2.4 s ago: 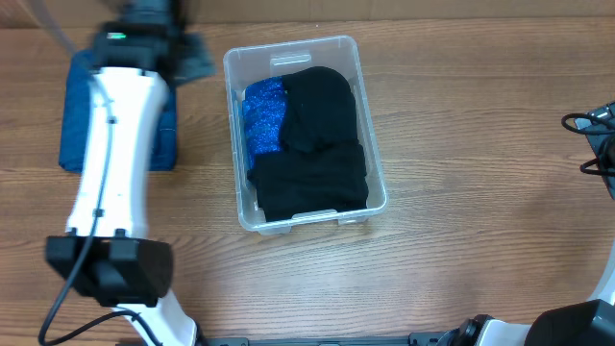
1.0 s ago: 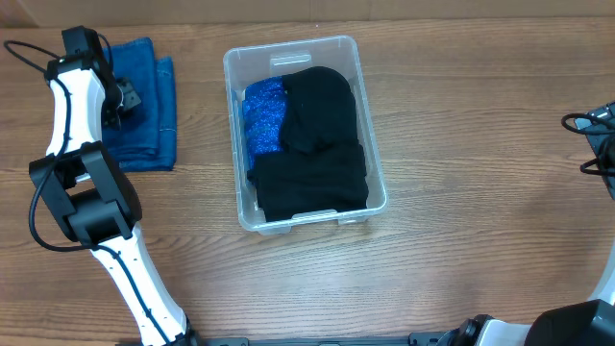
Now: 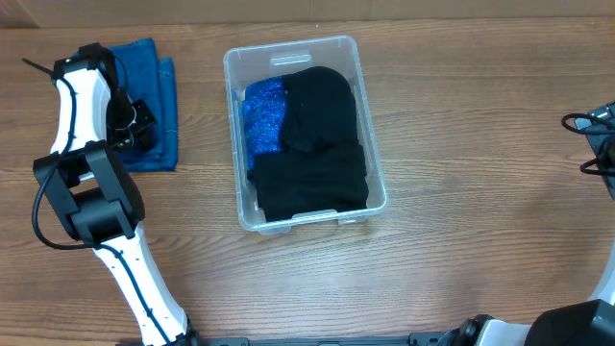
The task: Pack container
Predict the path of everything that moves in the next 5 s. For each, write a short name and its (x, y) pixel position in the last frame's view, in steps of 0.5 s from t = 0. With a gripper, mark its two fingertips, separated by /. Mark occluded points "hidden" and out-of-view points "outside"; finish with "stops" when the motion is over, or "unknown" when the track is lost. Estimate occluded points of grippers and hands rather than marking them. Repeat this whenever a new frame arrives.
folded blue jeans: (120, 108) (120, 108) (120, 108) (124, 108) (143, 107) (162, 107) (173, 107) stops
robot's left gripper: (150, 146)/(150, 146) (120, 71)/(120, 71) (108, 102)/(108, 102) (123, 125)/(124, 125) (137, 138)/(137, 138) (182, 125)/(182, 125) (191, 120)/(191, 120) (102, 113)/(134, 81) (102, 124)/(126, 91) (122, 132)/(143, 101) (133, 124)/(149, 95)

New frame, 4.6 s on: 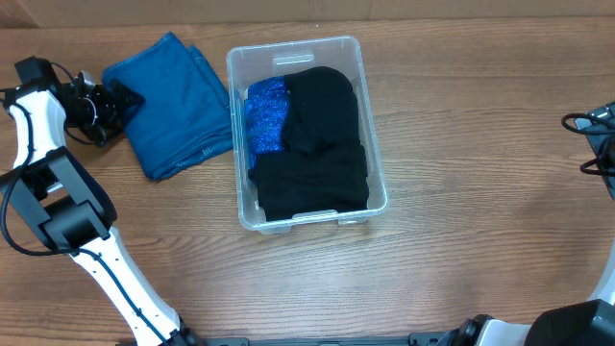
folded blue jeans: (173, 107) (172, 106) (171, 106) (165, 103) (147, 90) (163, 60) (230, 54) (283, 76) (327, 94) (338, 96) (333, 103)
robot's left gripper: (124, 128)/(144, 98) (135, 124)/(151, 95) (143, 121)/(150, 109) (144, 117)/(146, 114) (114, 84)/(117, 80) (87, 25)/(93, 21) (205, 33)/(211, 28) (276, 64)/(283, 59) (307, 72)/(314, 67) (317, 76)/(324, 71) (307, 87)/(313, 83)

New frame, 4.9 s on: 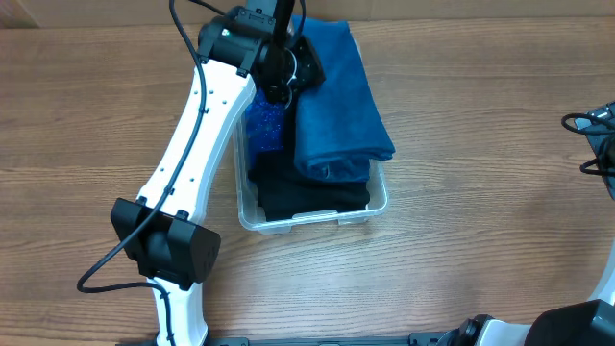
folded blue jeans: (336, 102) (322, 110) (308, 113) (299, 118) stops
robot's left gripper: (310, 85)/(317, 80) (283, 102)/(320, 80) (253, 97)/(296, 71) (243, 82)/(259, 73) (282, 88)/(282, 88) (299, 114)/(299, 114) (304, 105)/(304, 105) (312, 142)/(312, 142) (315, 155)/(315, 155) (319, 160)/(319, 160) (323, 169)/(323, 169)

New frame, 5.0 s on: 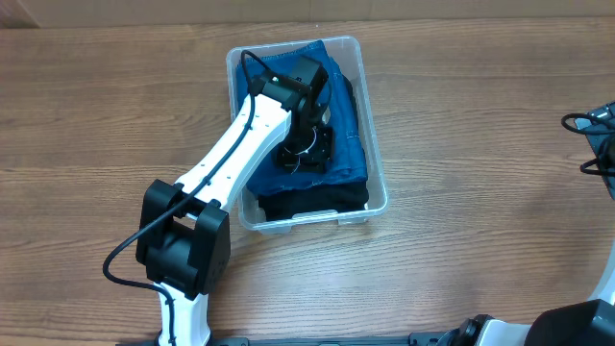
robot's left gripper: (323, 169)/(323, 169) (291, 128)/(291, 128) (268, 151)/(268, 151) (271, 94)/(271, 94) (282, 44)/(282, 44) (304, 63)/(304, 63) (317, 53)/(318, 53) (324, 72)/(324, 72) (324, 69)/(324, 69) (336, 101)/(337, 101) (345, 131)/(346, 131)

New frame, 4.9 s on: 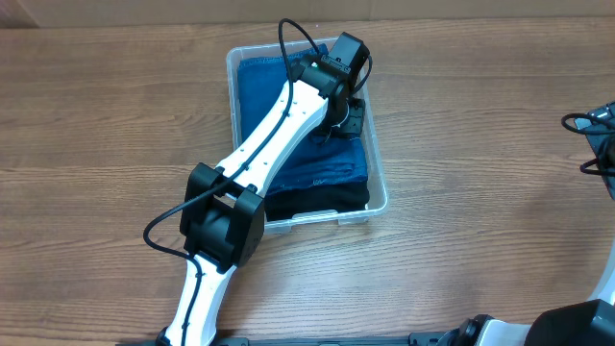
robot's left gripper: (345, 131)/(345, 131) (313, 104)/(330, 104) (233, 100)/(290, 105) (169, 150)/(240, 168) (187, 213)/(247, 218) (210, 187)/(262, 207) (200, 181)/(250, 201) (174, 194)/(227, 205) (166, 196)/(220, 204) stops

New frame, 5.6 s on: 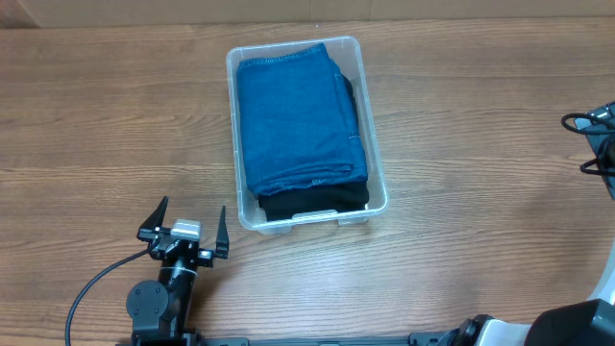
robot's right gripper: (594, 133)/outside (594, 130)/outside (576, 171)/(606, 227) (513, 184)/(548, 215) (471, 187)/(506, 203) (461, 187)/(503, 193) (456, 187)/(497, 193) (450, 192)/(491, 199) stops

